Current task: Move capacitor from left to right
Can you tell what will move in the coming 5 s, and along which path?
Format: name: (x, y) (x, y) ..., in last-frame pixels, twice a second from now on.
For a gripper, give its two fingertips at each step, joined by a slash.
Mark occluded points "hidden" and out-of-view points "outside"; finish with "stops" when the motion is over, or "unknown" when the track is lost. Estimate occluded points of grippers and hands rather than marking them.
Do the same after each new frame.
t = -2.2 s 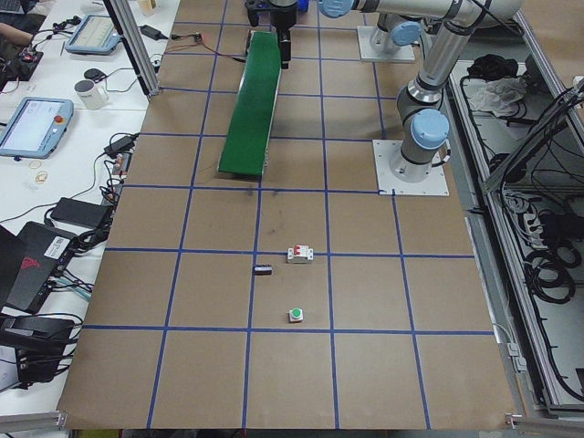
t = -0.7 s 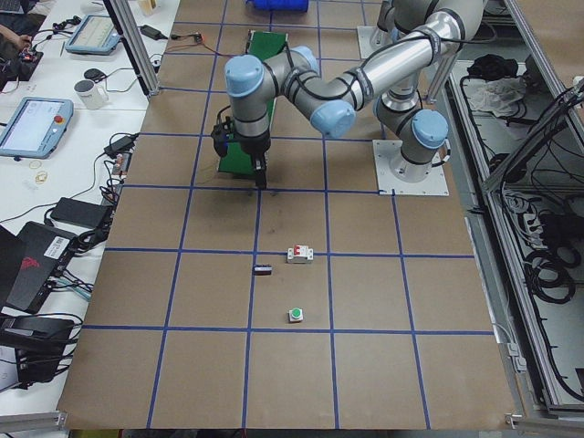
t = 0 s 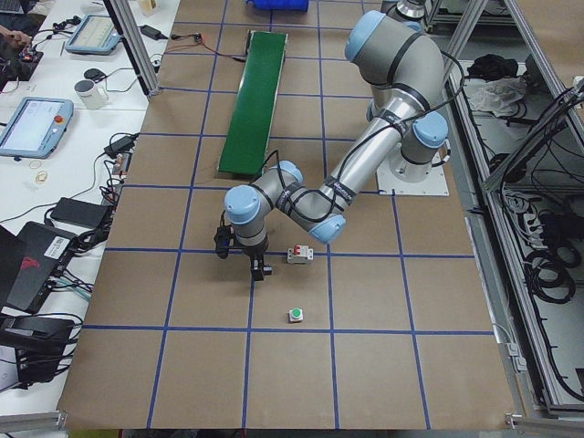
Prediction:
small dark cylindrical capacitor: (263, 270) (263, 270) (263, 270) (263, 270) (264, 270) (258, 250) (247, 215) (239, 176) (236, 147) (237, 140) (238, 142)
robot's left gripper: (261, 275)/(261, 249) (260, 284)/(260, 258) (257, 281)/(258, 255) (257, 277)/(257, 258) (261, 274)/(262, 264) (266, 269)/(266, 259) (253, 236)/(253, 227) (236, 176)/(237, 168) (235, 147)/(237, 140) stops

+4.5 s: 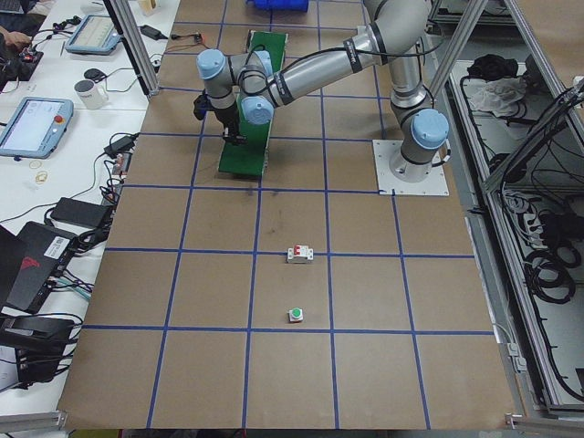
small dark cylindrical capacitor: (237, 140) (238, 142) (241, 139) (243, 131) (246, 124) (247, 118) (248, 112) (250, 103) (252, 93) (254, 86) (256, 80)
robot's left gripper: (237, 145)/(239, 138) (239, 147)/(240, 140) (239, 142)/(240, 127) (240, 126)/(242, 106) (265, 91)/(266, 71) (274, 77)/(276, 59) stops
robot's right gripper: outside outside outside (284, 20)/(285, 7) (269, 34)/(269, 22) (266, 42)/(267, 32) (265, 45)/(266, 37) stops

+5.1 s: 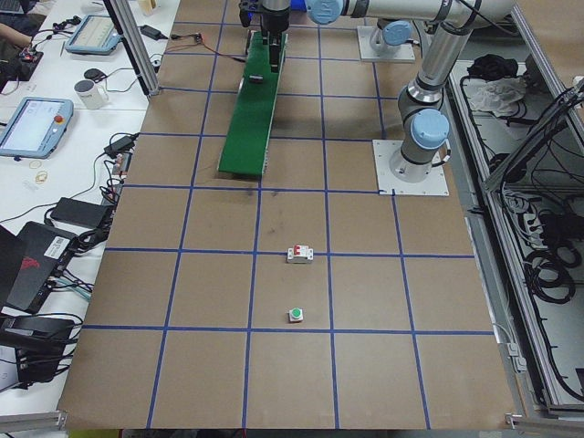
small dark cylindrical capacitor: (256, 78) (258, 71) (259, 65) (260, 59) (261, 54) (262, 49) (263, 46) hidden hidden hidden hidden
robot's right gripper: (266, 46)/(267, 38) (265, 47)/(268, 39) (263, 48)/(267, 40) (262, 50)/(266, 42) (263, 51)/(267, 43) (267, 52)/(270, 43) (267, 43)/(268, 39) (265, 15)/(265, 11) outside outside outside

